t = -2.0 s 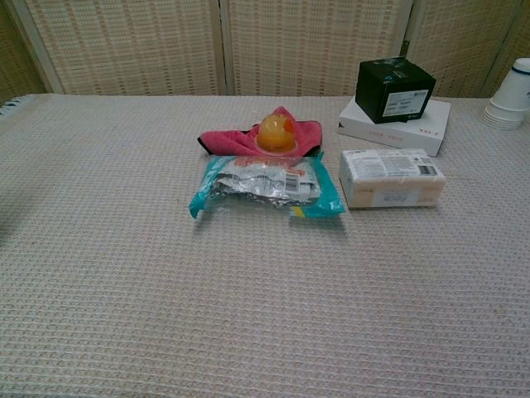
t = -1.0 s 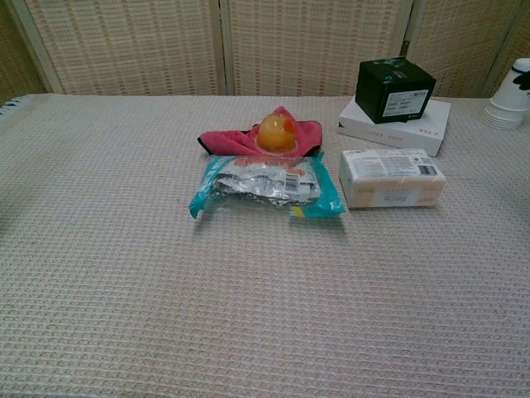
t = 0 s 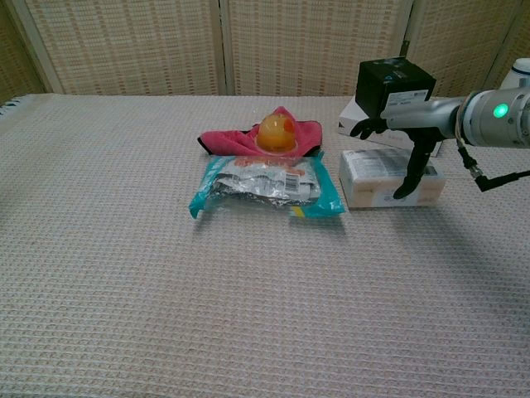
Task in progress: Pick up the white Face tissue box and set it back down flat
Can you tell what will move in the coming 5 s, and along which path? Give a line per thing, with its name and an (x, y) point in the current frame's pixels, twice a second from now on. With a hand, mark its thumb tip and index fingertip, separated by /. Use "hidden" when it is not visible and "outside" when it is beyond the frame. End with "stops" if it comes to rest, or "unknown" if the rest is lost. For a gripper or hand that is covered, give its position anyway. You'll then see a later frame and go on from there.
Face tissue pack: (391, 177) (391, 177) (391, 177) (391, 177) (392, 175) (385, 145) (403, 129) (428, 145) (426, 161) (425, 168) (428, 168)
right robot hand: (395, 197)/(350, 135) (390, 200)/(353, 144) (377, 198)/(345, 149) (376, 197)/(347, 151) (372, 187)/(351, 149) (371, 145)/(356, 109) (403, 116)/(390, 84) (435, 135)/(423, 102) (438, 155)/(428, 118) (437, 167)/(429, 124) (437, 174)/(430, 118)

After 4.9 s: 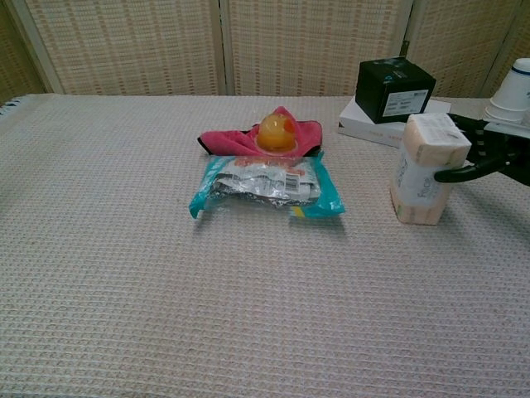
Face tissue pack: (428, 168) (430, 167) (430, 167) (430, 167) (430, 167) (426, 167) (429, 166) (413, 145) (405, 126) (393, 131) (383, 158)
right robot hand: (435, 177)/(431, 121) (448, 163)/(427, 107) (465, 154)/(431, 85) (466, 151)/(422, 80) (455, 159)/(410, 96) (442, 155)/(407, 104) (436, 151)/(409, 115) (426, 128)/(405, 91) (428, 113)/(411, 79) (422, 125)/(409, 90) (412, 153)/(398, 117)

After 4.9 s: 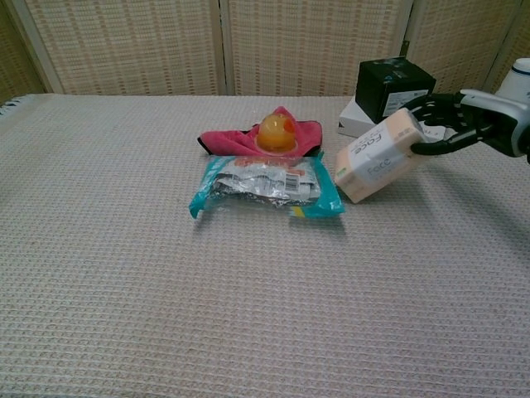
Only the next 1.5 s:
Face tissue pack: (383, 155) (384, 168) (396, 179) (396, 179)
right robot hand: (411, 148)/(397, 113) (419, 171)/(402, 134) (429, 189)/(407, 133) (445, 170)/(420, 96)

